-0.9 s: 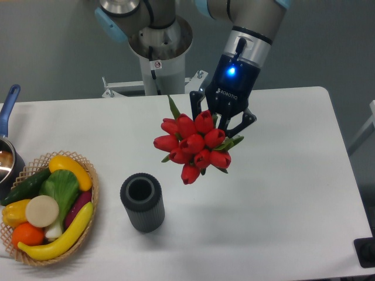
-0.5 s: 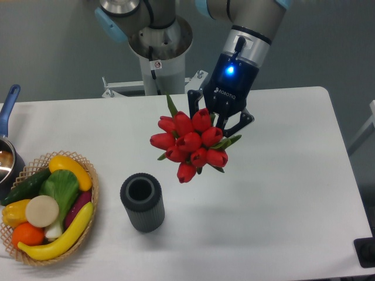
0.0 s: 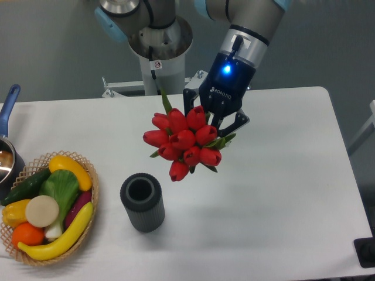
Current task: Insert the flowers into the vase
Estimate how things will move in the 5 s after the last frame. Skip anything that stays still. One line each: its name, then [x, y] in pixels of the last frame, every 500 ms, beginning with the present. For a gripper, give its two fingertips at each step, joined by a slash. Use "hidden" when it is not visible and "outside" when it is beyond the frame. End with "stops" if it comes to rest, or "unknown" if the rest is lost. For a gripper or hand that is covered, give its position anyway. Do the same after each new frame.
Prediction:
red tulip bouquet: [186, 140] [174, 134] [153, 124] [135, 124] [121, 128] [118, 138] [133, 154] [142, 169] [140, 178] [137, 182] [138, 184]
gripper: [201, 152]/[189, 146] [187, 151]/[176, 144] [164, 142]/[153, 134] [136, 152]/[127, 142] [126, 153]/[119, 142] [118, 165]/[111, 153] [138, 170]/[131, 160] [144, 186]/[137, 176] [144, 193]/[137, 184] [140, 196]/[132, 184] [153, 202]/[130, 170]

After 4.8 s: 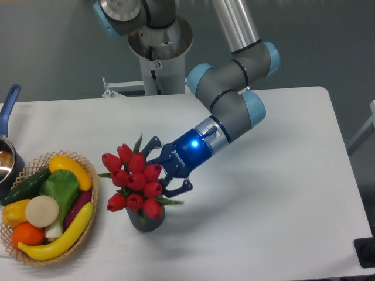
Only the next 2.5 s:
red tulip bouquet: [137, 185] [142, 183] [135, 179] [130, 177] stops
gripper: [146, 200]/[130, 176] [156, 201]/[133, 170] [163, 198]/[139, 170] [171, 186]/[146, 161] [199, 170]/[172, 150] [264, 130]/[227, 121]

